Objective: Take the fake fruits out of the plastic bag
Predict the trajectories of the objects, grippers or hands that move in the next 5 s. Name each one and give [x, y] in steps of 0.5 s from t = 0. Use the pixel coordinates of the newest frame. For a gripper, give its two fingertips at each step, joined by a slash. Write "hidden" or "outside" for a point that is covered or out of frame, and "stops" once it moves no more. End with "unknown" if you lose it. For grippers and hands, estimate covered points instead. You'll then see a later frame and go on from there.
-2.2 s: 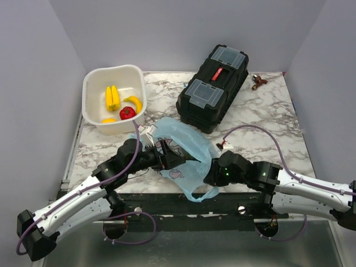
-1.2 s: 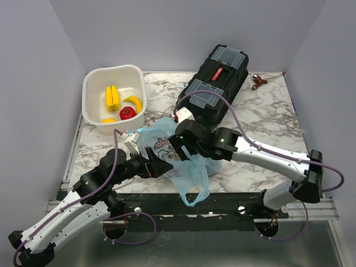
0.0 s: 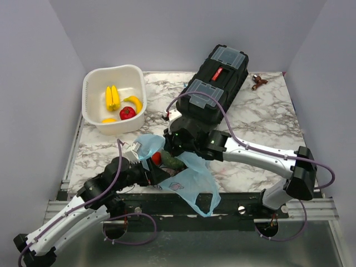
red-orange fake fruit: [157, 159] [155, 158] [155, 161] [154, 162] [155, 161] [160, 158] [169, 164] [162, 159] [143, 132] [128, 111] [125, 107]
green fake melon: [171, 159] [170, 162] [169, 164] [168, 165] hidden [173, 163] [178, 163] [180, 160] [184, 160] stops
robot's left gripper: [158, 175]/[169, 174] [152, 169]/[162, 165] [149, 168]/[155, 163] [148, 165]/[154, 155] [152, 162]/[157, 151] [158, 156]/[163, 150] [168, 168]/[173, 165] [166, 164]/[169, 166] [138, 137]/[148, 137] [119, 111]/[129, 108] [118, 102]/[126, 99]
robot's right gripper: [165, 148]/[165, 148] [158, 155]/[158, 155] [155, 155]/[155, 155] [155, 156]/[155, 156] [157, 159]/[157, 159] [167, 159]/[167, 159] [173, 153]/[173, 153] [186, 150]/[186, 150] [199, 154]/[199, 154] [202, 154]/[202, 154] [198, 155]/[198, 155]

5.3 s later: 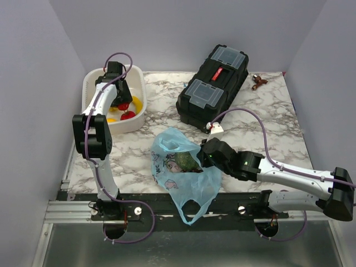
light blue plastic bag: [185, 171] [184, 170] [184, 170] [184, 171] [186, 168] [179, 158] [171, 158] [181, 171] [179, 171] stops
dark red grape bunch: [194, 170] [194, 169] [194, 169] [194, 169] hidden hidden hidden hidden hidden [179, 166] hidden
green fake melon: [186, 160] [185, 158] [185, 157] [186, 160] [186, 158] [178, 152] [166, 150] hidden hidden [169, 157] hidden
robot's left gripper: [118, 106]/[127, 103] [114, 108]/[129, 101] [144, 131]/[157, 128] [153, 156]/[161, 163] [176, 189]/[182, 195] [173, 177]/[183, 182] [160, 176]/[170, 179] [170, 175]/[184, 178] [175, 172]/[187, 176] [171, 177]/[177, 187] [173, 185]/[175, 198]
robot's right gripper: [198, 155]/[198, 155] [198, 155]/[198, 155] [197, 159]/[217, 156] [201, 177]/[219, 176] [203, 172]/[217, 176] [192, 158]/[192, 158] [184, 152]/[184, 152] [203, 185]/[203, 185] [195, 185]/[209, 184] [187, 171]/[200, 174] [181, 181]/[197, 183]

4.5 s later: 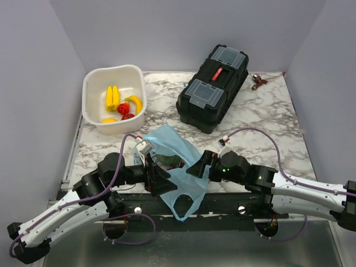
light blue plastic bag: [177, 169] [178, 171] [179, 174] [178, 178] [179, 178] [178, 177] [182, 175] [182, 174] [181, 175] stops
dark red grape bunch: [179, 166] hidden hidden [179, 176] [178, 175] [177, 174] [179, 172] [181, 171] [182, 168] stops
robot's left gripper: [171, 177]/[177, 187] [173, 185]/[176, 198] [176, 184]/[183, 190] [182, 169]/[190, 172] [182, 168]/[188, 170] [176, 166]/[185, 171] [181, 167]/[195, 173] [187, 169]/[191, 171] [187, 161]/[191, 163] [186, 159]/[190, 160] [190, 162]/[193, 164]
robot's right gripper: [187, 170]/[200, 174] [181, 182]/[197, 183] [194, 179]/[194, 179] [198, 198]/[198, 198] [200, 195]/[200, 195] [198, 193]/[198, 193] [202, 193]/[202, 193] [203, 194]/[203, 194] [200, 185]/[200, 185] [198, 186]/[198, 186] [200, 181]/[200, 181]

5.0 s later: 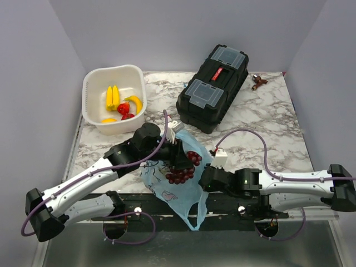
red-orange fake fruit: [123, 108] [123, 108] [123, 108] [123, 108] [123, 108] [124, 106] [125, 102] [126, 98] stops
dark red grape bunch: [184, 169] [181, 170] [160, 155] [135, 133] [125, 119] [119, 111] stops
robot's left gripper: [190, 162]/[193, 164] [190, 167]/[191, 170] [169, 147]/[172, 150] [133, 124]/[138, 123] [120, 110]/[124, 107] [114, 104]/[116, 101] [111, 106]/[117, 92] [125, 118]/[133, 107] [157, 156]/[164, 159] [169, 174]/[171, 184] [183, 168]/[191, 178]
robot's right gripper: [200, 181]/[200, 181] [201, 174]/[201, 174] [204, 175]/[204, 175] [205, 176]/[205, 176] [208, 178]/[208, 178] [209, 179]/[209, 179] [207, 179]/[207, 179] [201, 177]/[201, 177] [197, 174]/[197, 174] [194, 173]/[194, 173] [198, 171]/[198, 171]

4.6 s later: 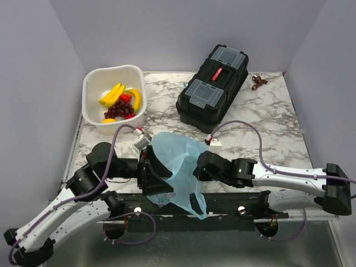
light blue plastic bag: [177, 171] [178, 171] [178, 172] [178, 170] [178, 168] [181, 168] [184, 168] stops
robot's left gripper: [174, 176]/[174, 188] [173, 158]/[185, 166] [200, 188]/[198, 202] [184, 168]/[191, 172] [160, 150]/[172, 152] [151, 150]/[163, 150] [160, 147]/[171, 156] [190, 181]/[194, 192] [182, 168]/[191, 172] [168, 165]/[178, 167] [170, 162]/[180, 164]
robot's right gripper: [194, 173]/[194, 173] [199, 170]/[199, 170] [199, 169]/[199, 169] [204, 167]/[204, 167] [205, 170]/[205, 170] [218, 174]/[220, 174] [201, 167]/[221, 165] [201, 168]/[219, 172] [198, 169]/[215, 172] [201, 167]/[221, 163] [180, 176]/[192, 167]

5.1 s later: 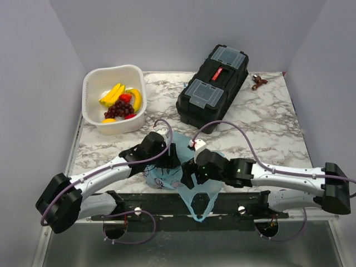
light blue plastic bag: [185, 169] [185, 167] [185, 166] [185, 169] [188, 170] [188, 166] [179, 158] stops
robot's left gripper: [170, 162]/[180, 163] [172, 161]/[181, 162] [169, 159]/[179, 159] [166, 147]/[179, 149] [168, 171]/[177, 178] [170, 182]/[177, 189] [166, 181]/[175, 188] [165, 157]/[175, 160] [167, 150]/[175, 152] [178, 146]/[185, 150] [161, 148]/[170, 150]
robot's right gripper: [181, 179]/[195, 170] [182, 171]/[199, 162] [191, 180]/[192, 179] [191, 190]/[192, 190] [181, 174]/[199, 171] [166, 148]/[182, 147] [146, 128]/[161, 128] [147, 130]/[162, 130] [152, 132]/[167, 131] [169, 133]/[186, 133] [184, 152]/[199, 148]

